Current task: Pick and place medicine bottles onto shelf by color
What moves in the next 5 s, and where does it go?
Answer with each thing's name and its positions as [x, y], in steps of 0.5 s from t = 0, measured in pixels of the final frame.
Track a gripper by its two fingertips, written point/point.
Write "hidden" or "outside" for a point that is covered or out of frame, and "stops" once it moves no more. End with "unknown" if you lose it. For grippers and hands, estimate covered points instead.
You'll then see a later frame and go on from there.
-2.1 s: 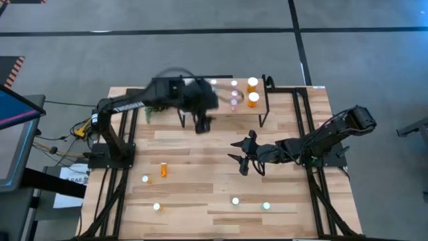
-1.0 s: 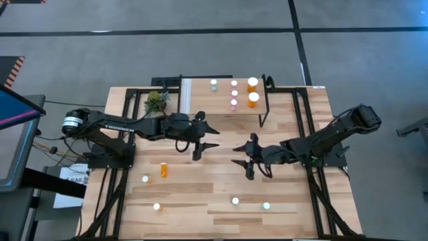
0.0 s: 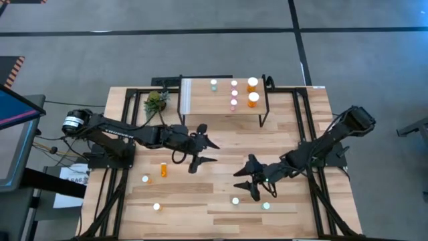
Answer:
green bottle with white cap: [235, 202] [235, 202] [235, 202] [235, 202] [235, 202] [235, 201] [235, 201] [227, 176] [220, 141] [215, 101] [215, 92]
robot's left gripper: [220, 148]/[218, 159] [219, 153]/[217, 164] [219, 153]/[217, 164] [220, 154]/[218, 165] [220, 154]/[218, 165] [220, 154]/[218, 165] [220, 154]/[218, 164] [201, 133]/[202, 144] [176, 121]/[178, 131] [178, 122]/[180, 133] [179, 123]/[180, 133]
robot's right gripper: [233, 184]/[234, 175] [233, 191]/[233, 180] [233, 198]/[234, 188] [233, 205]/[233, 194] [234, 206]/[234, 195] [235, 206]/[235, 196] [235, 204]/[235, 198] [229, 195]/[230, 189] [218, 148]/[219, 143] [212, 99]/[215, 94] [211, 94]/[214, 89]

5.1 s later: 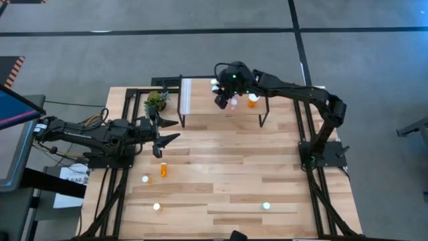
robot's left gripper: [179, 123]/[180, 133] [179, 123]/[180, 134] [179, 123]/[180, 134] [179, 123]/[180, 134] [179, 123]/[180, 134] [179, 124]/[180, 135] [179, 124]/[180, 135] [172, 129]/[171, 141] [187, 135]/[186, 146] [190, 137]/[189, 149] [190, 137]/[189, 149]
robot's right gripper: [212, 93]/[216, 88] [211, 96]/[215, 91] [210, 95]/[214, 91] [210, 95]/[214, 90] [210, 95]/[214, 90] [213, 94]/[218, 87] [237, 127]/[240, 118] [268, 200]/[270, 189] [268, 217]/[271, 206] [269, 211]/[271, 201] [267, 209]/[270, 199]

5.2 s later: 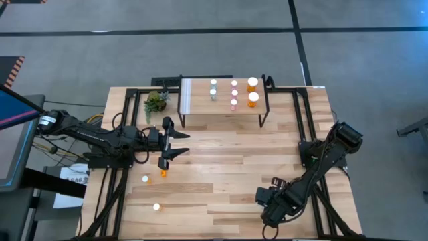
robot's left gripper: [190, 137]/[189, 149] [190, 137]/[189, 149] [177, 137]/[179, 146] [156, 154]/[158, 163] [148, 163]/[150, 172] [144, 171]/[147, 180] [143, 174]/[144, 183] [143, 175]/[145, 184] [146, 176]/[148, 185] [146, 178]/[147, 183] [150, 177]/[151, 182]
robot's right gripper: [267, 208]/[269, 199] [265, 209]/[268, 199] [256, 200]/[258, 190] [235, 192]/[233, 181] [229, 179]/[228, 172] stops

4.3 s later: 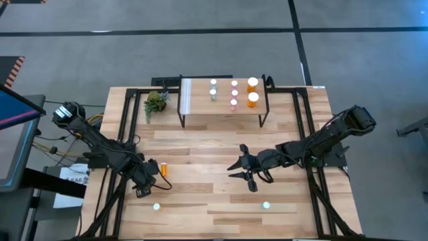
robot's left gripper: [146, 177]/[148, 184] [147, 180]/[148, 184] [155, 161]/[157, 165] [167, 122]/[169, 126] [191, 89]/[193, 93] [190, 84]/[191, 88] stops

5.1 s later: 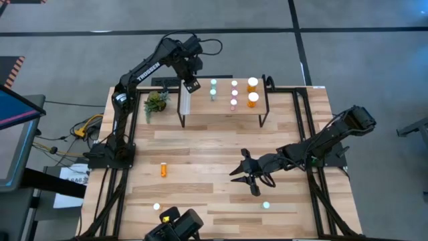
robot's left gripper: [190, 83]/[192, 86] [188, 86]/[190, 89] [189, 85]/[191, 88] [189, 84]/[192, 89] [189, 83]/[192, 90] [189, 74]/[194, 83] [189, 77]/[193, 88] [178, 109]/[181, 120] [168, 160]/[171, 169] [167, 173]/[169, 183] [164, 183]/[164, 194]
robot's right gripper: [231, 181]/[230, 175] [231, 181]/[230, 176] [231, 181]/[230, 175] [231, 181]/[230, 175] [231, 181]/[230, 175] [231, 181]/[230, 175] [231, 181]/[230, 175] [231, 181]/[230, 175] [230, 178]/[229, 172] [228, 174]/[228, 168] [226, 164]/[226, 159]

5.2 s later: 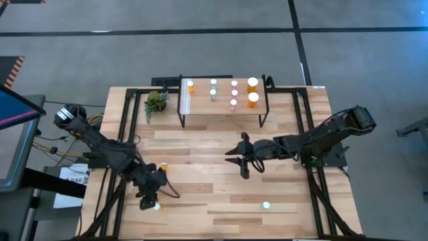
small orange bottle with white cap: [158, 207] [158, 207] [158, 207] [158, 207] [158, 207] [158, 207] [158, 207] [158, 207] [158, 207] [158, 206] [165, 189]
robot's left gripper: [158, 189]/[158, 200] [155, 197]/[155, 208] [155, 202]/[155, 212] [158, 201]/[158, 209] [159, 203]/[159, 212] [158, 202]/[158, 211] [157, 202]/[158, 210] [157, 201]/[157, 210] [158, 200]/[158, 209] [158, 202]/[158, 207] [161, 178]/[162, 183]

